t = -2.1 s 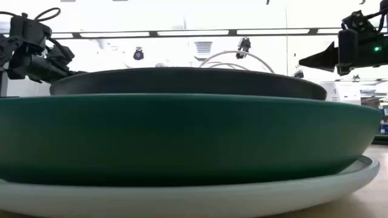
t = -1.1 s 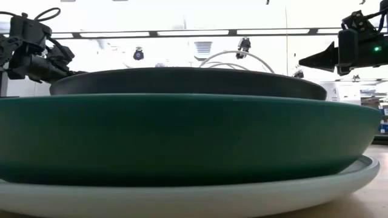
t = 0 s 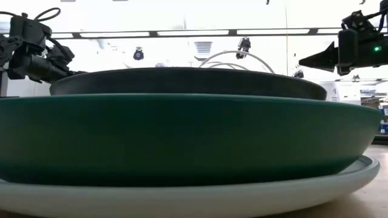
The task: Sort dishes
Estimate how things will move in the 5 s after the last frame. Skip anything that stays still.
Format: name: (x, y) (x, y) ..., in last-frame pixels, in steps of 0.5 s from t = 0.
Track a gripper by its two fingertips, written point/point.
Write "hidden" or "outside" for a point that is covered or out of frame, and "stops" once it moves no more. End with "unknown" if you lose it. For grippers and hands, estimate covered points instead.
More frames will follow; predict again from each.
robot's left gripper: (81, 85)/(81, 85) (81, 85)/(81, 85) (81, 85)/(81, 85) (81, 84)/(81, 84) (81, 85)/(81, 85) (81, 84)/(81, 84) (93, 67)/(93, 67) (101, 54)/(101, 54) (119, 20)/(119, 20) (126, 17)/(126, 17) (106, 3)/(106, 3)
robot's right gripper: (299, 63)/(299, 63) (299, 63)/(299, 63) (299, 63)/(299, 63) (299, 63)/(299, 63) (299, 63)/(299, 63) (299, 63)/(299, 63) (299, 59)/(299, 59) (299, 46)/(299, 46) (297, 23)/(297, 23) (274, 21)/(274, 21) outside

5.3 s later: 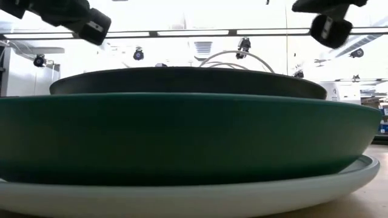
dark grey plate: (189, 101) (189, 101) (189, 100) (195, 98) (202, 97) (204, 97) (217, 57) (235, 47) (254, 12) (270, 1) (257, 13)
wide green bowl: (176, 139) (176, 139) (176, 139) (176, 138) (176, 138) (174, 138) (170, 137) (167, 137) stops
robot's left gripper: (88, 17)/(88, 17) (70, 49)/(70, 49) (90, 74)/(90, 74) (99, 108)/(99, 108) (105, 110)/(105, 110) (112, 109)/(112, 109) (118, 107)/(118, 107) (118, 106)/(118, 106) (115, 97)/(115, 97) (117, 24)/(117, 24) (135, 26)/(135, 26)
robot's right gripper: (296, 10)/(296, 10) (315, 53)/(315, 53) (300, 87)/(300, 87) (282, 96)/(282, 96) (276, 91)/(282, 102) (269, 108)/(280, 124) (258, 120)/(264, 127) (256, 112)/(256, 112) (260, 74)/(260, 74) outside outside

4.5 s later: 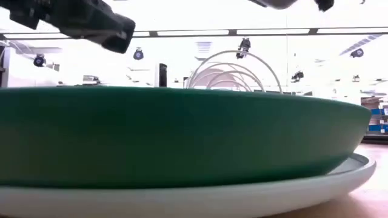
dark grey plate: (270, 1) (257, 13) (256, 18) (255, 27) (249, 38) (242, 50) (235, 62) (236, 69) (239, 75) (242, 81) (247, 86)
robot's left gripper: (117, 24)/(117, 24) (135, 26)/(135, 26) (138, 20)/(138, 20) (138, 21)/(138, 21) (138, 21)/(138, 21) (138, 20)/(138, 20) (137, 23)/(137, 23) (136, 27)/(136, 27) stops
robot's right gripper: outside outside outside outside (258, 4)/(258, 4) (247, 16)/(247, 16) (241, 22)/(241, 22) (242, 31)/(242, 31) (244, 38)/(245, 35) stops

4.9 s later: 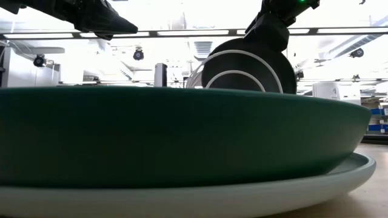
dark grey plate: (249, 83) (242, 93) (236, 103) (235, 104) (235, 104) (235, 104) (235, 104) hidden hidden hidden hidden
blue patterned plate: hidden hidden hidden hidden hidden hidden (185, 94) (171, 66) (168, 55) (169, 52) (185, 60)
robot's left gripper: (134, 29)/(134, 29) (134, 29)/(134, 29) (134, 31)/(134, 31) (89, 23)/(89, 23) (63, 64)/(63, 64) (62, 78)/(62, 78) (61, 125)/(61, 125) (77, 134)/(77, 134) (80, 134)/(80, 134) (84, 133)/(84, 133) (84, 132)/(84, 132)
robot's right gripper: (243, 40)/(246, 33) (242, 41)/(247, 33) (241, 39)/(247, 32) (247, 4)/(254, 6) (276, 11)/(280, 32) (304, 76)/(317, 95) (299, 97)/(312, 115) (284, 82)/(298, 101) (282, 46)/(297, 71) (264, 54)/(283, 86) (237, 82)/(255, 111)

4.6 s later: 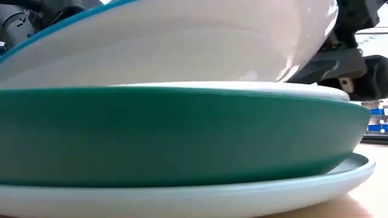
blue patterned plate: (170, 51) (190, 63) (211, 74) (224, 75) (214, 35) (221, 3) (224, 6) (227, 23) (229, 40) (233, 56) (239, 67)
robot's left gripper: (84, 132)/(84, 132) (84, 132)/(84, 132) (83, 129)/(83, 129) (79, 91)/(79, 91) (66, 21)/(66, 21) outside (112, 8)/(112, 8) (115, 20)/(115, 20) stops
robot's right gripper: (253, 59)/(273, 92) (237, 88)/(252, 111) (238, 96)/(239, 98) (240, 67)/(240, 67) (246, 13)/(246, 13) outside outside outside (245, 21)/(245, 21) (247, 35)/(247, 35) (250, 46)/(250, 46)

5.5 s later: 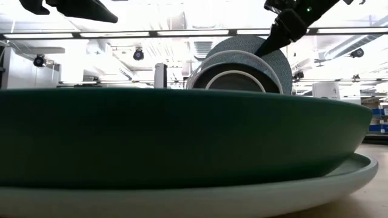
blue patterned plate: (246, 78) (250, 84) (249, 90) (233, 97) (230, 99) (231, 100) (232, 102) (232, 104) stops
robot's left gripper: (116, 21)/(116, 21) (116, 25)/(116, 25) (116, 25)/(116, 25) (116, 26)/(116, 26) (116, 26)/(116, 26) (115, 27)/(115, 27) (115, 28)/(115, 28) (114, 29)/(114, 29) (114, 30)/(114, 30) (94, 31)/(94, 31) (93, 64)/(93, 64)
robot's right gripper: (256, 55)/(256, 55) (258, 61)/(258, 61) (257, 67)/(257, 67) (241, 77)/(241, 77) (239, 74)/(239, 74) (239, 73)/(240, 72) (244, 70)/(245, 70) (250, 71)/(252, 71) (258, 63)/(260, 64) (278, 50)/(281, 55) (328, 32)/(332, 47)

